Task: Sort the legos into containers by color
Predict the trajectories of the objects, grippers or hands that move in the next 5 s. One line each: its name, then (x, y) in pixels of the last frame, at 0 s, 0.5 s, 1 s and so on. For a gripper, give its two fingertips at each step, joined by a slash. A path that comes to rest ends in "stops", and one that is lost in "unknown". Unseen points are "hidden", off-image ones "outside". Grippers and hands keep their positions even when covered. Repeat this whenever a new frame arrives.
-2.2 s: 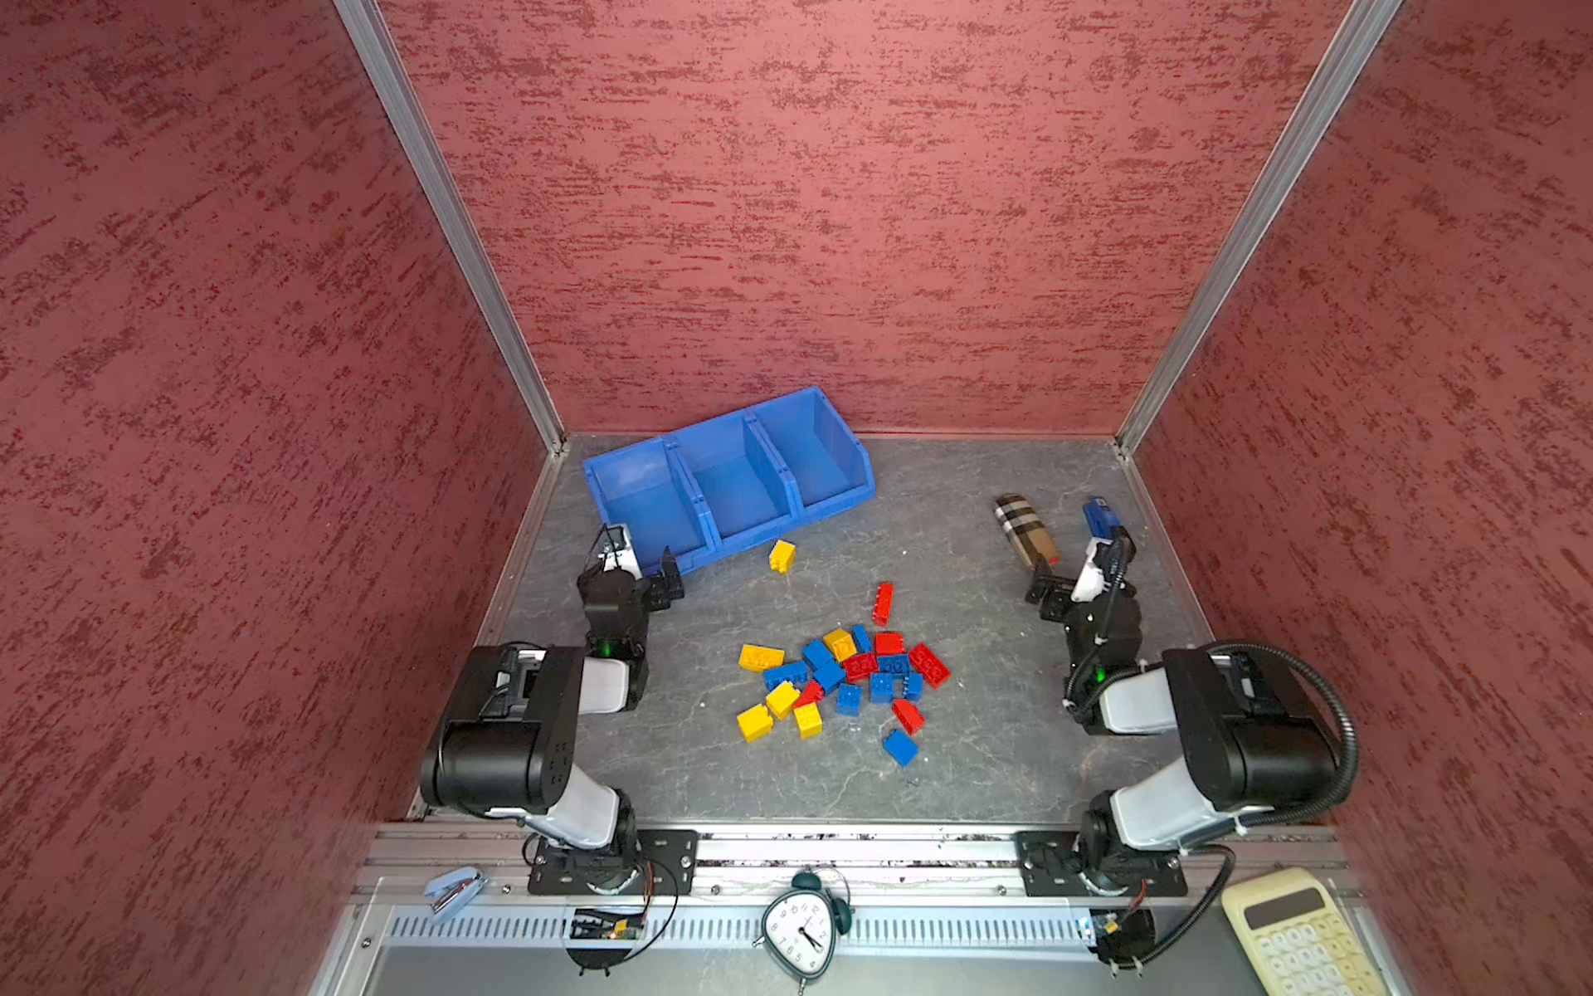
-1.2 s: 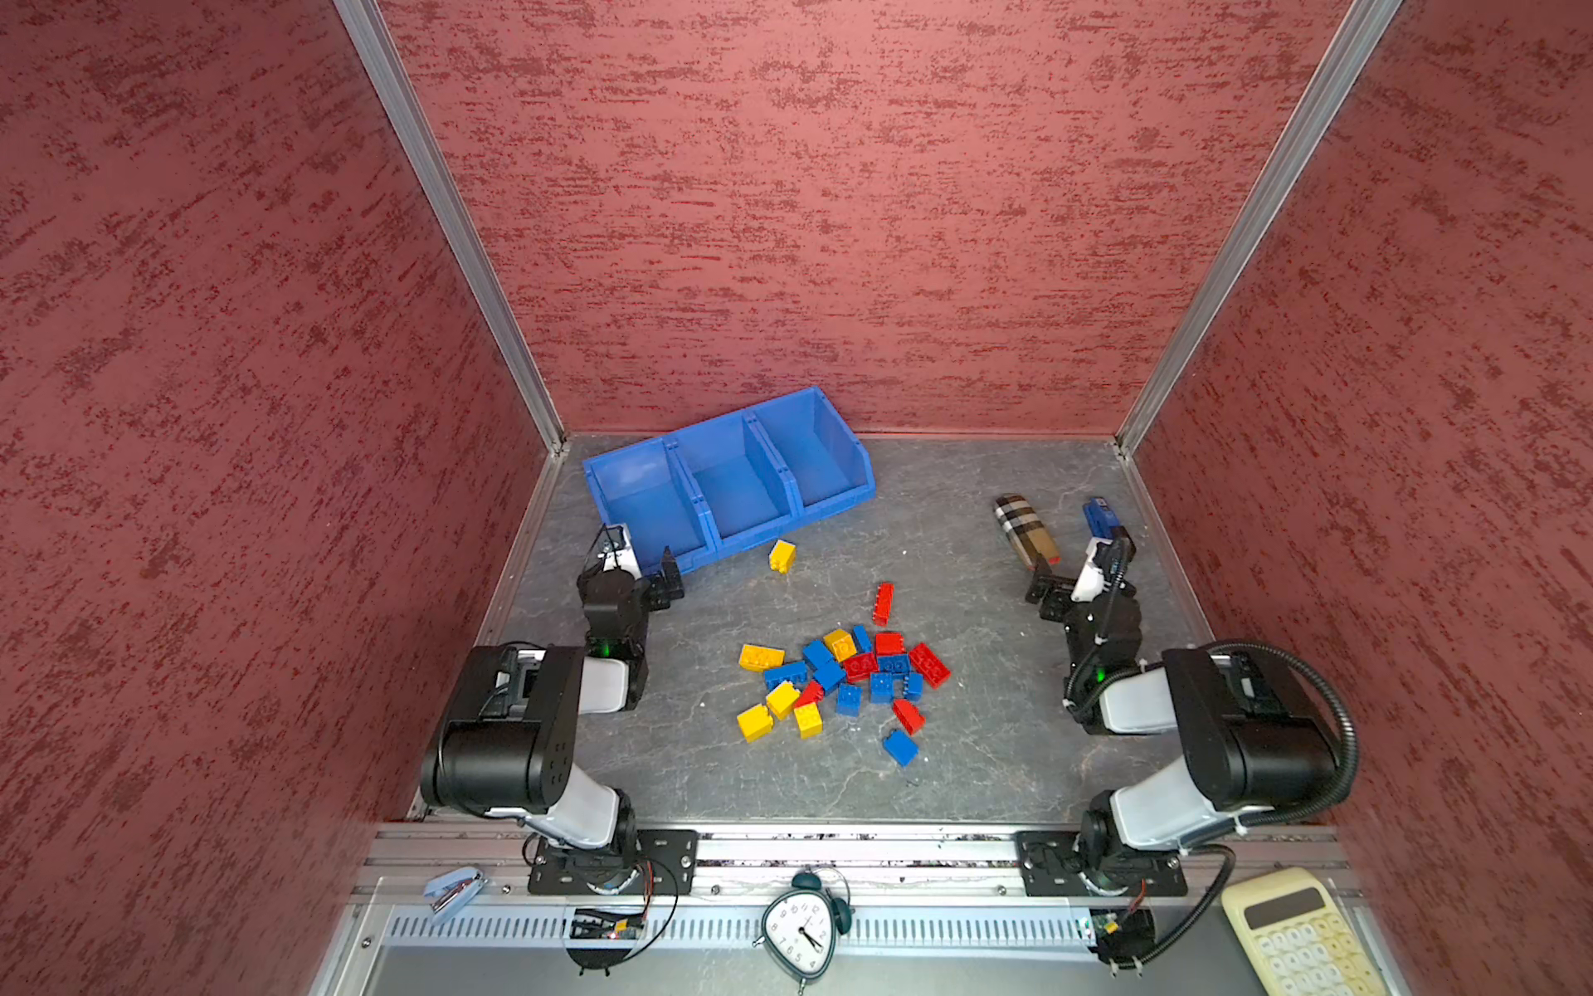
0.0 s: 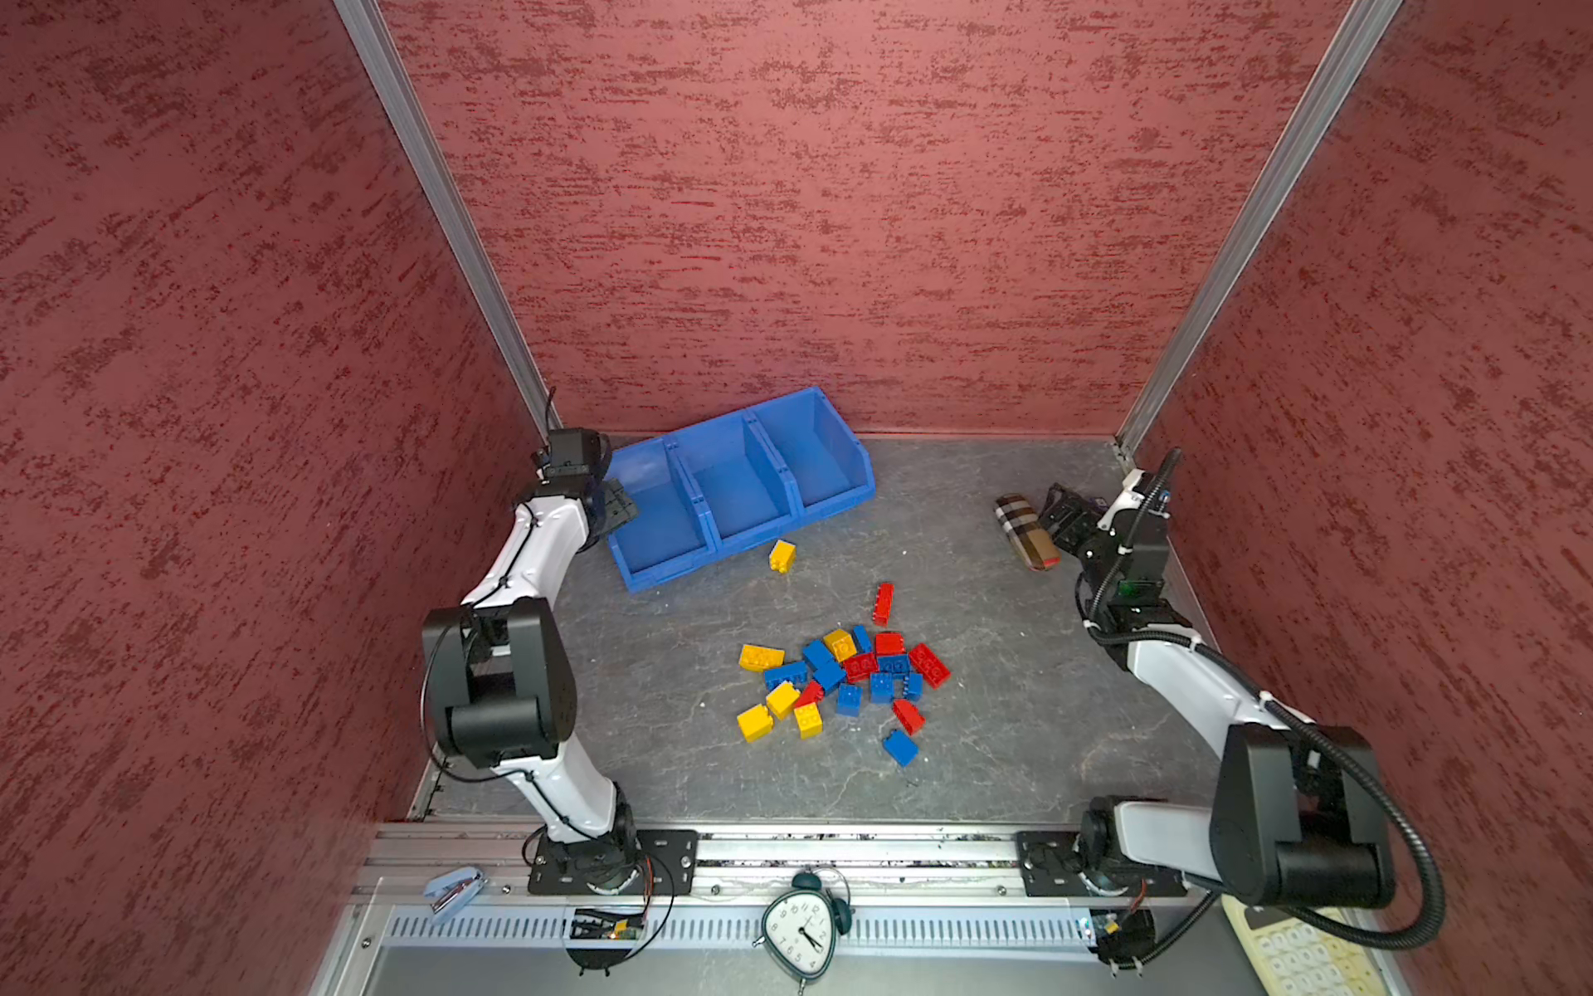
blue three-compartment bin: (729, 486) (729, 486) (731, 486) (765, 494) (822, 509) (845, 525) stops
small yellow lego brick: (782, 555) (782, 555) (782, 556) (786, 567) (797, 591) (801, 610) stops
robot's left gripper: (562, 541)/(614, 510) (588, 533)/(612, 520) (607, 534)/(615, 531) (619, 525)/(628, 523) (710, 515)/(718, 516) (698, 541)/(707, 541) (707, 537)/(716, 538) (678, 516)/(737, 518) (676, 492)/(737, 480) stops
robot's right gripper: (1055, 486)/(1104, 515) (1059, 488)/(1108, 519) (1059, 491)/(1108, 522) (1059, 493)/(1108, 524) (1058, 497)/(1108, 528) (1059, 494)/(1109, 525) (1047, 494)/(1097, 520) (990, 565)/(1037, 580) (918, 665)/(955, 661) (932, 666)/(961, 662) (936, 664)/(954, 661)

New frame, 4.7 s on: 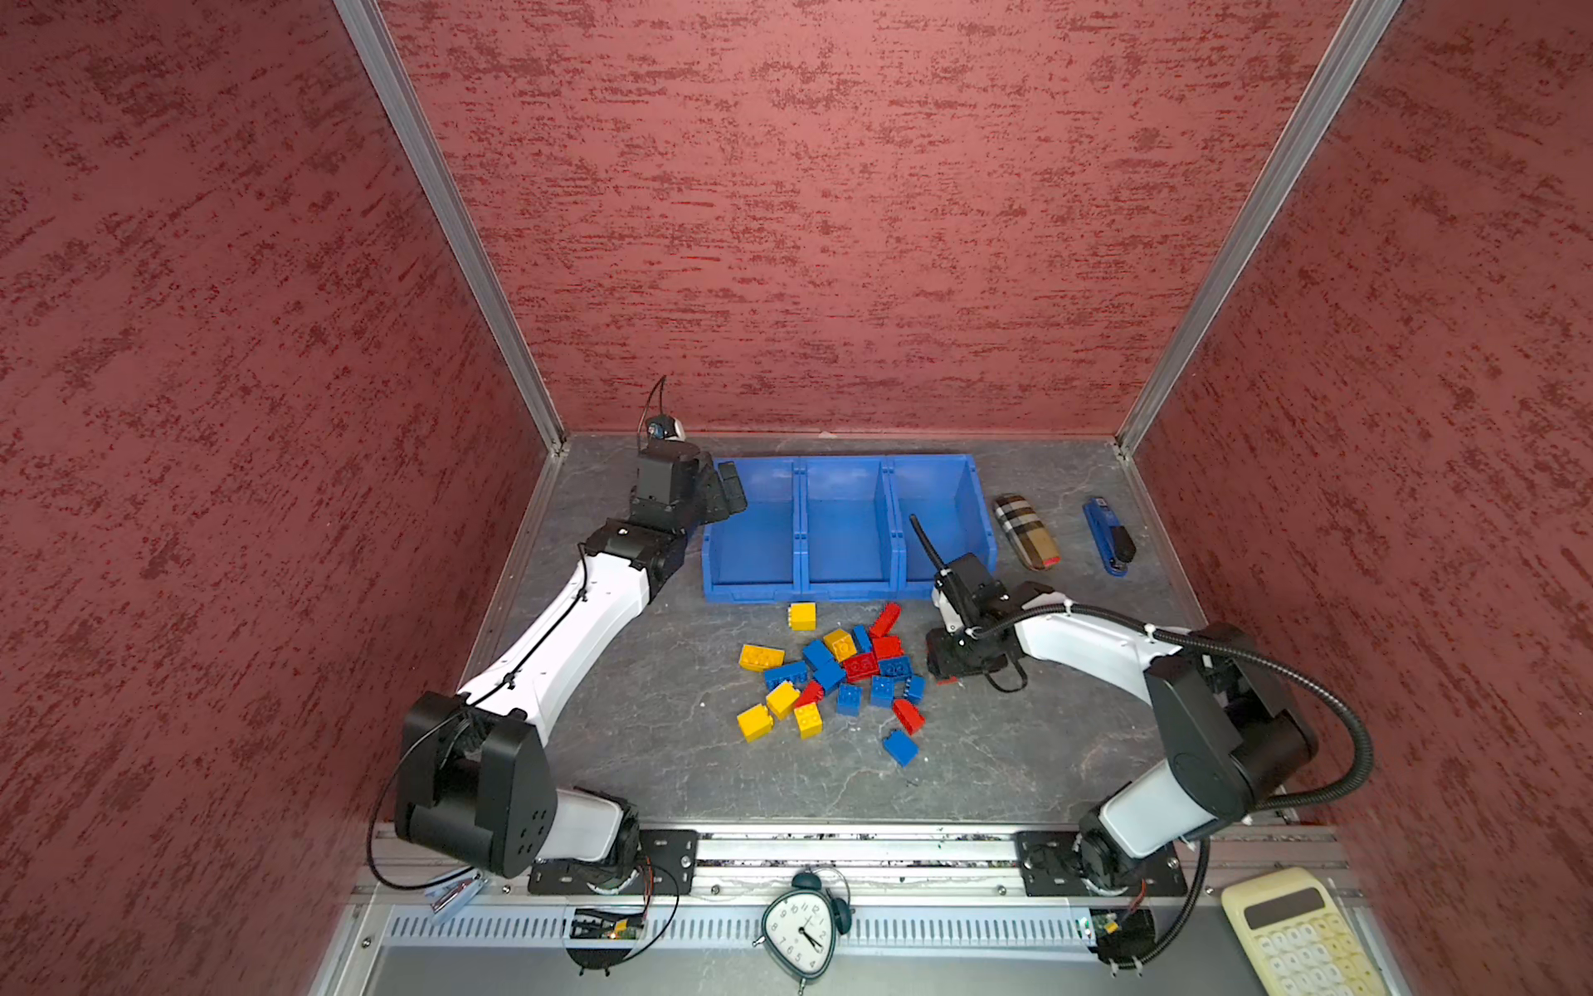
long red lego brick: (938, 665) hidden hidden (928, 540) stops
long red lego brick: (884, 620) (884, 620) (884, 620) (884, 620) (884, 620) (884, 620) hidden hidden hidden hidden (913, 538)
robot's left gripper: (673, 488)/(733, 473) (669, 488)/(730, 473) (667, 491)/(728, 475) (678, 505)/(739, 494) (718, 522)/(782, 523) (717, 607)/(781, 615) (714, 656)/(778, 659) (723, 649)/(785, 649) (730, 641)/(791, 639) (756, 632)/(815, 627) (768, 628)/(827, 623)
robot's right gripper: (928, 668)/(958, 664) (935, 637)/(953, 634) (930, 517)/(948, 516) (921, 520)/(957, 520) (930, 533)/(986, 542) (927, 582)/(976, 603) (865, 622)/(920, 635) (868, 614)/(904, 621) (894, 627)/(911, 629) (939, 548)/(953, 551) (914, 511)/(932, 512)

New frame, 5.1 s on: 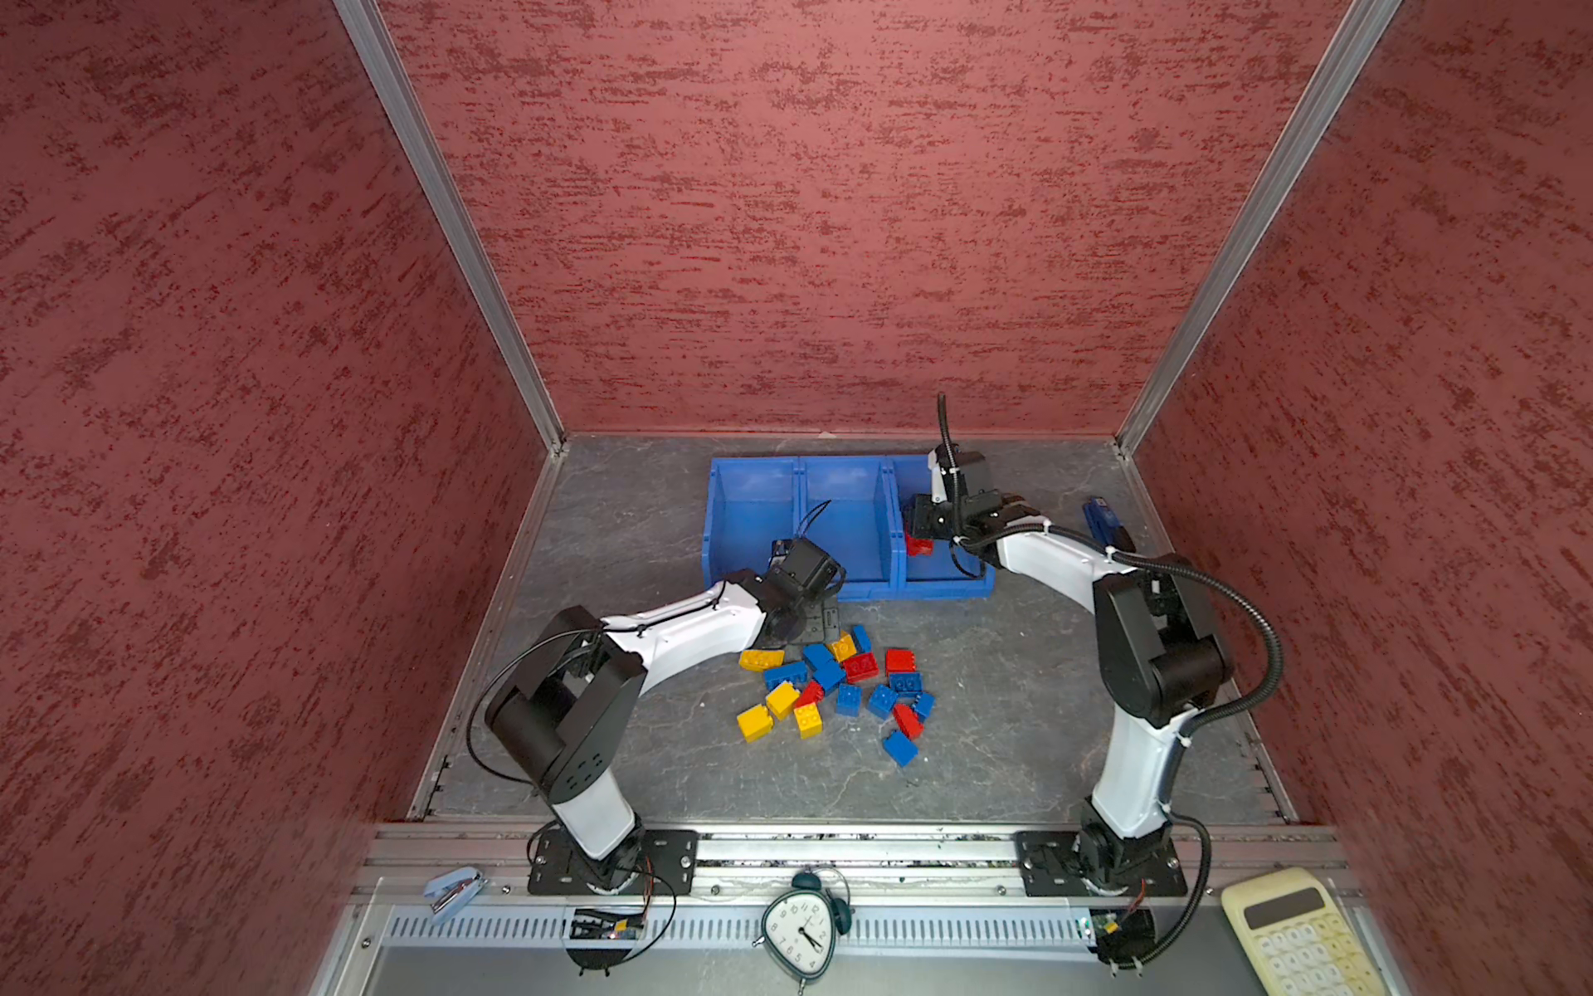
robot's left gripper: (768, 628)/(827, 623) (768, 621)/(827, 615) (778, 616)/(835, 613) (789, 613)/(825, 611) (789, 625)/(830, 626) (792, 614)/(825, 618) (803, 600)/(829, 603) (843, 514)/(868, 518) (830, 514)/(881, 526) (834, 614)/(876, 627) (850, 629)/(877, 636)
robot's right gripper: (907, 510)/(930, 512) (922, 518)/(974, 524) (975, 562)/(1026, 582) (968, 540)/(1019, 561) (973, 535)/(1024, 556) (974, 537)/(1026, 557) (975, 536)/(1028, 556) (968, 537)/(1019, 554) (959, 541)/(1008, 556) stops

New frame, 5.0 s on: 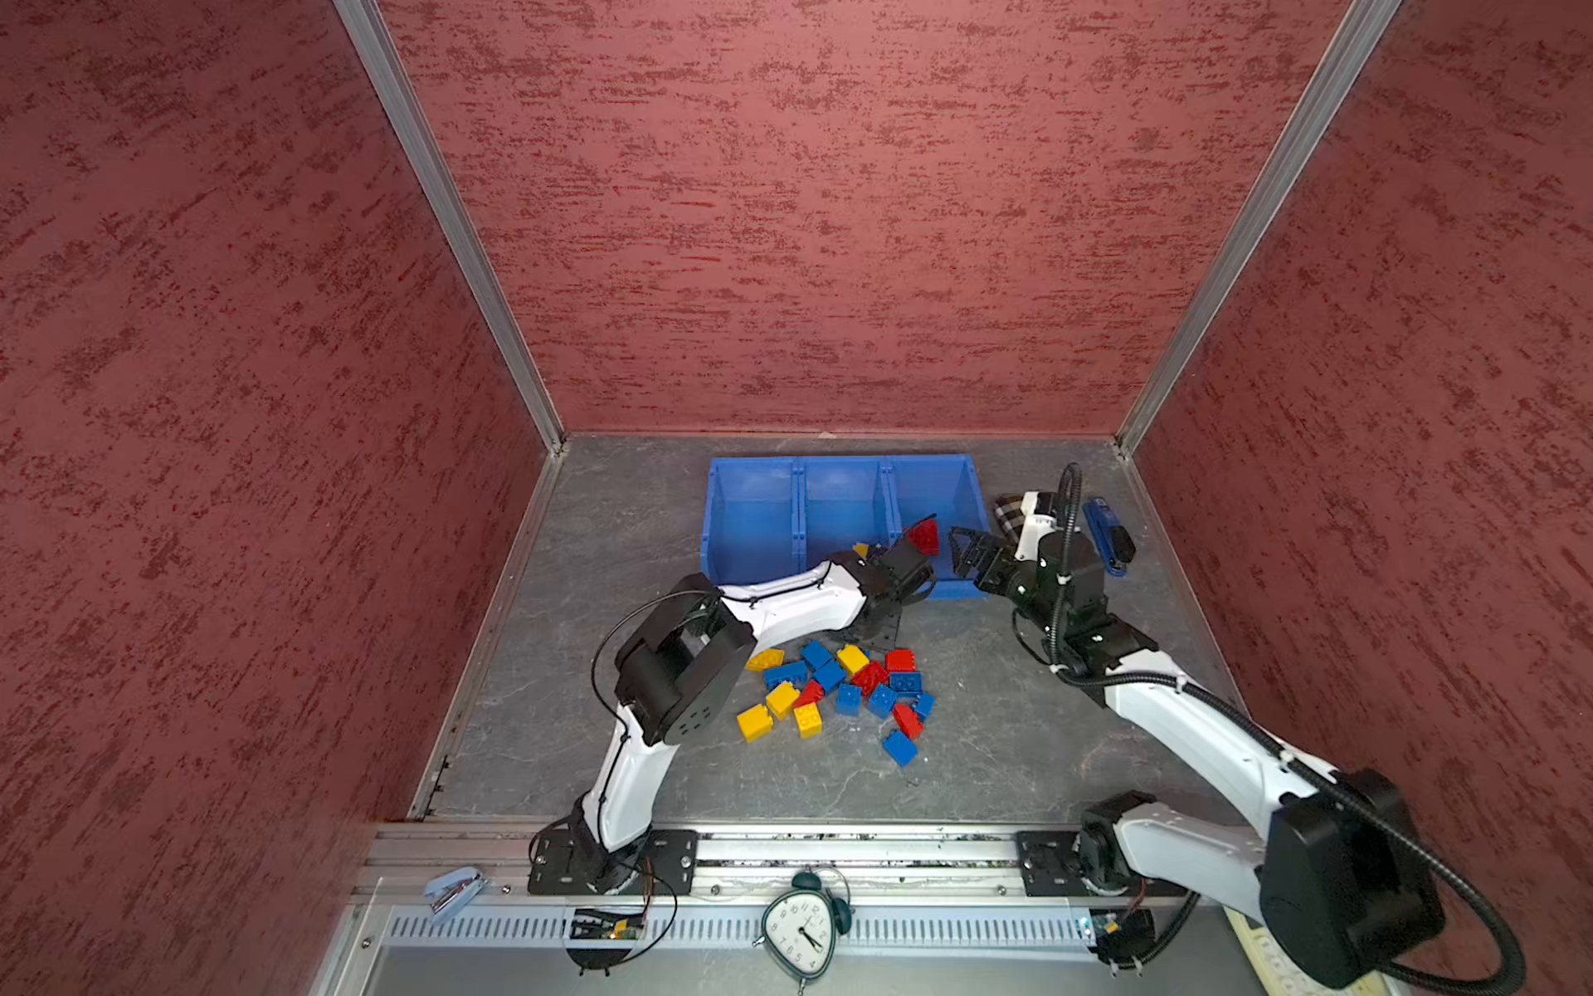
robot's left gripper: (850, 630)/(876, 636) (857, 636)/(871, 640) (828, 590)/(837, 592) (760, 507)/(768, 507) (737, 505)/(790, 503) (762, 529)/(826, 525) (738, 546)/(800, 535) (739, 548)/(801, 536) (738, 548)/(800, 535) (736, 549)/(798, 536) (728, 556)/(791, 542)
robot's right gripper: (952, 531)/(1001, 545) (952, 531)/(1001, 545) (947, 533)/(996, 542) (944, 535)/(993, 543) (936, 561)/(984, 567) (879, 626)/(928, 619) (880, 653)/(918, 641) (895, 665)/(921, 656) (913, 580)/(938, 574) (927, 499)/(951, 500) (902, 484)/(933, 489)

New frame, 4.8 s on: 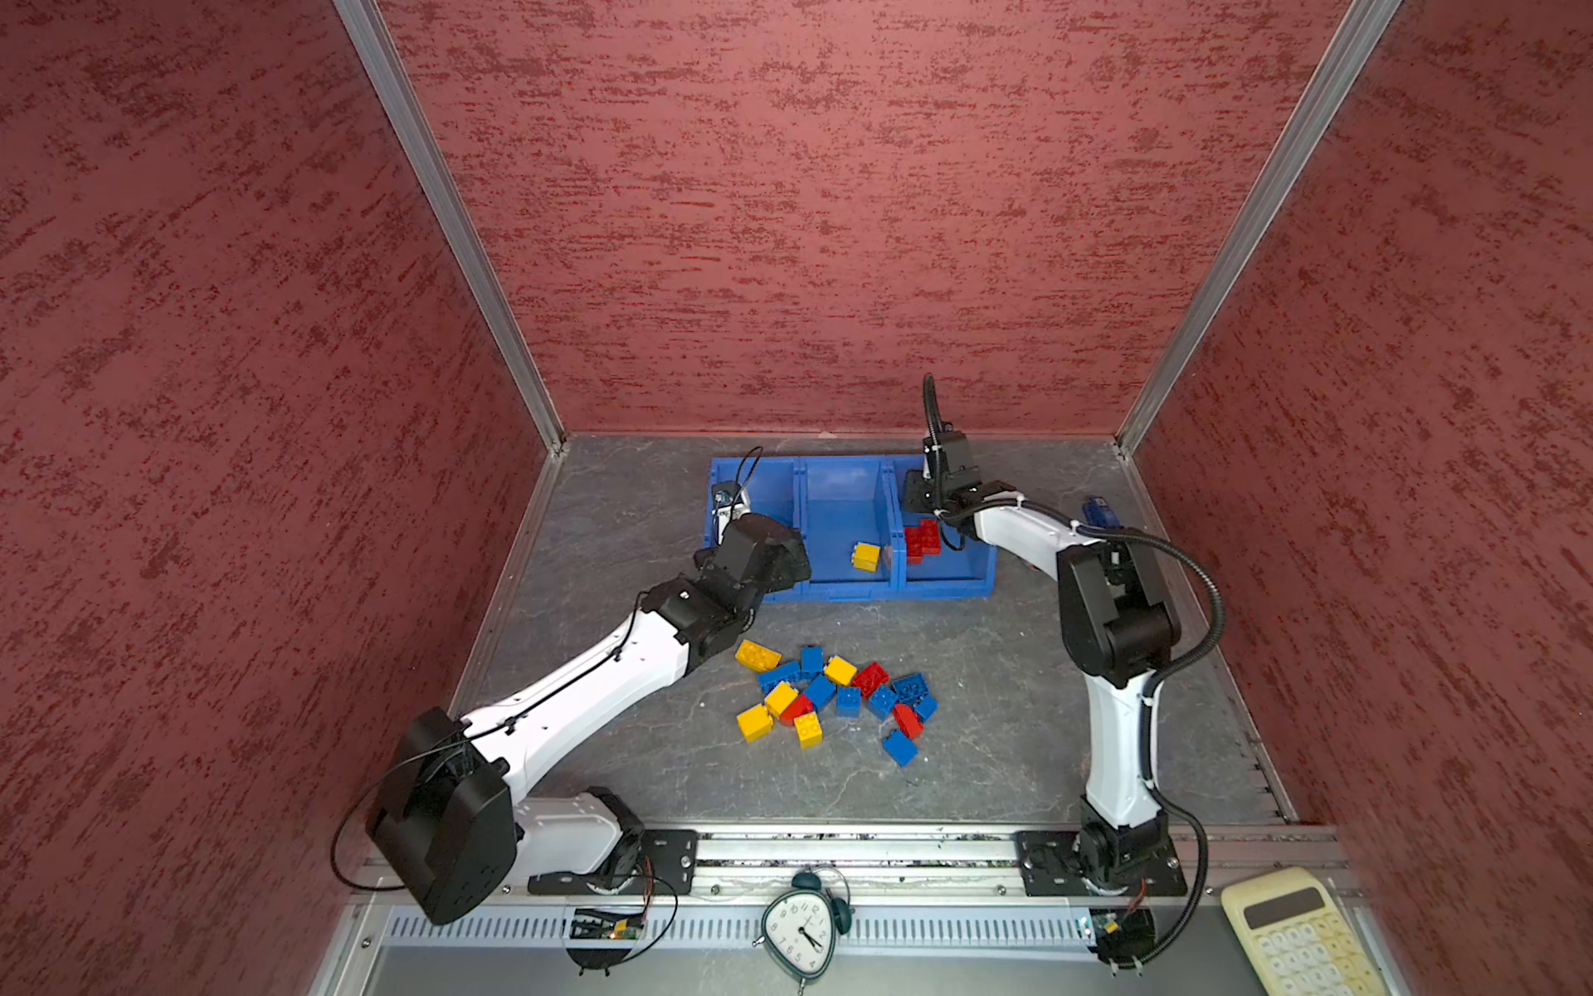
small yellow lego brick: (841, 670) (841, 670) (841, 670) hidden hidden hidden hidden hidden hidden (851, 500) (851, 500)
robot's left gripper: (733, 551)/(795, 537) (728, 559)/(790, 545) (757, 584)/(820, 598) (815, 660)/(842, 676) (832, 662)/(859, 680) (824, 668)/(848, 683) (845, 593)/(869, 606) (846, 512)/(870, 520) (826, 522)/(886, 538) (799, 696)/(844, 726) (787, 738)/(828, 749)
robot's right gripper: (909, 484)/(931, 486) (905, 483)/(949, 491) (940, 525)/(991, 537) (966, 537)/(1016, 556) (965, 534)/(1014, 553) (963, 536)/(1013, 556) (967, 532)/(1017, 551) (968, 529)/(1018, 547) (971, 530)/(1020, 548) (973, 532)/(1022, 551) (974, 542)/(1021, 562)

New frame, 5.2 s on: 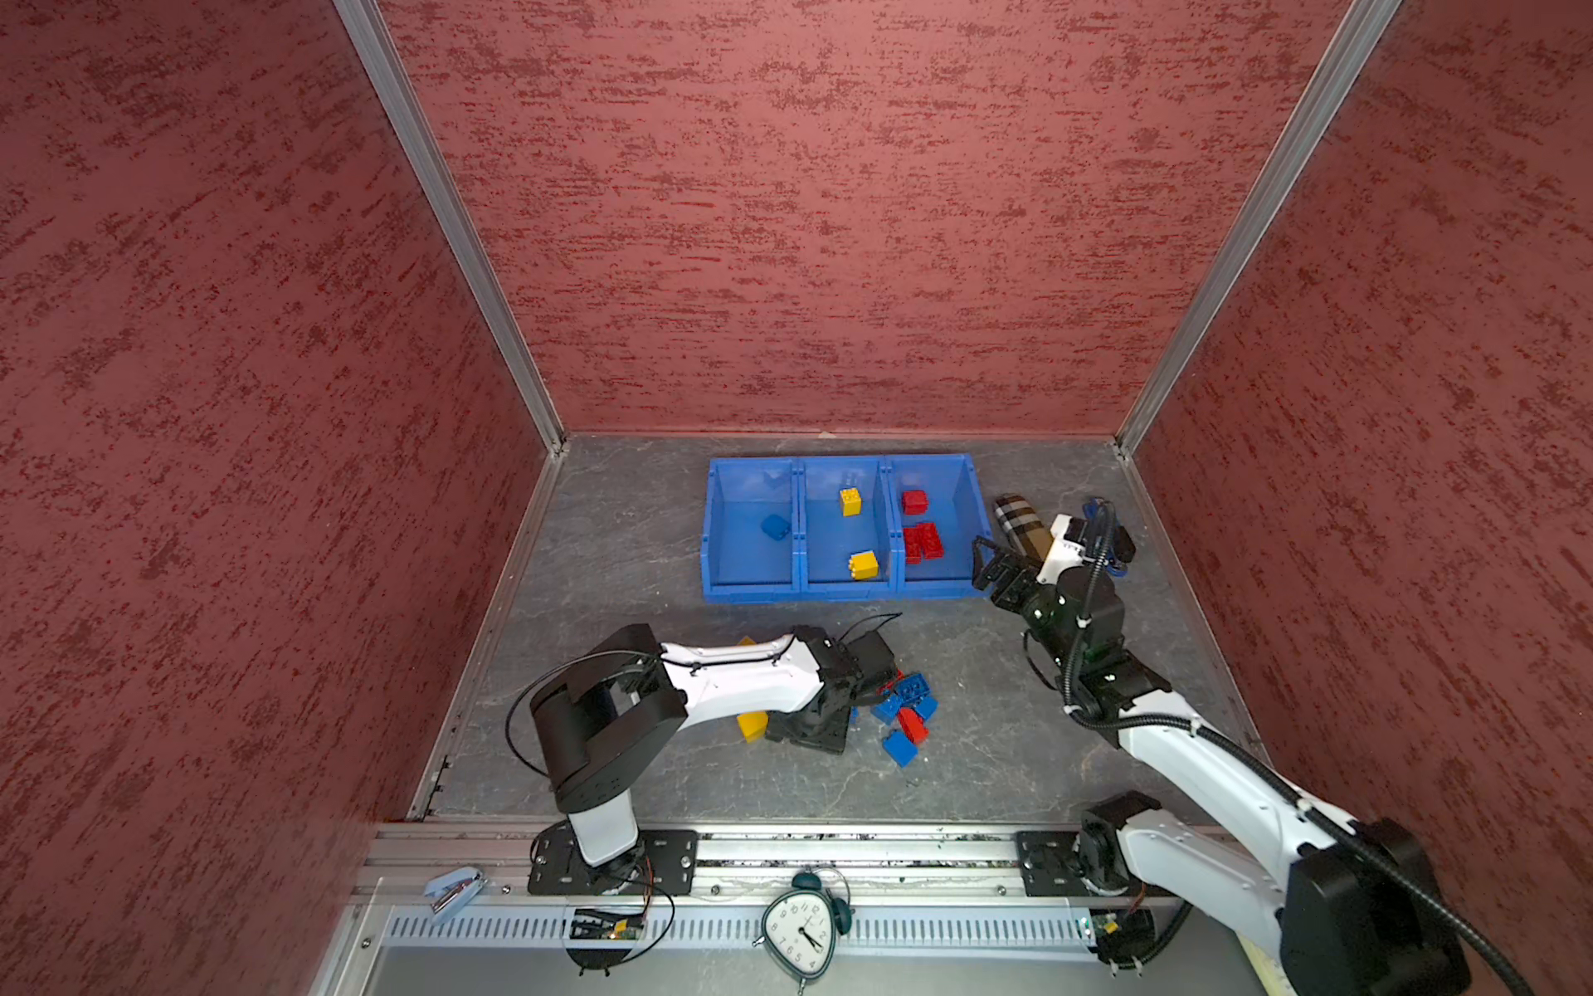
robot's left gripper: (785, 734)/(824, 743) (800, 717)/(821, 723) (830, 547)/(850, 551) (831, 509)/(861, 519) (825, 502)/(887, 518) (751, 606)/(817, 614) (724, 709)/(785, 724) (763, 731)/(802, 750) (774, 731)/(793, 740) (833, 544)/(853, 547) (841, 506)/(885, 511)
robot's right gripper: (977, 539)/(1024, 559) (974, 541)/(1021, 558) (972, 542)/(1018, 557) (967, 557)/(1014, 572) (948, 558)/(994, 569) (914, 566)/(959, 579) (924, 553)/(970, 568) (937, 547)/(986, 563) (936, 549)/(986, 564) (947, 544)/(996, 559) (938, 558)/(988, 569)

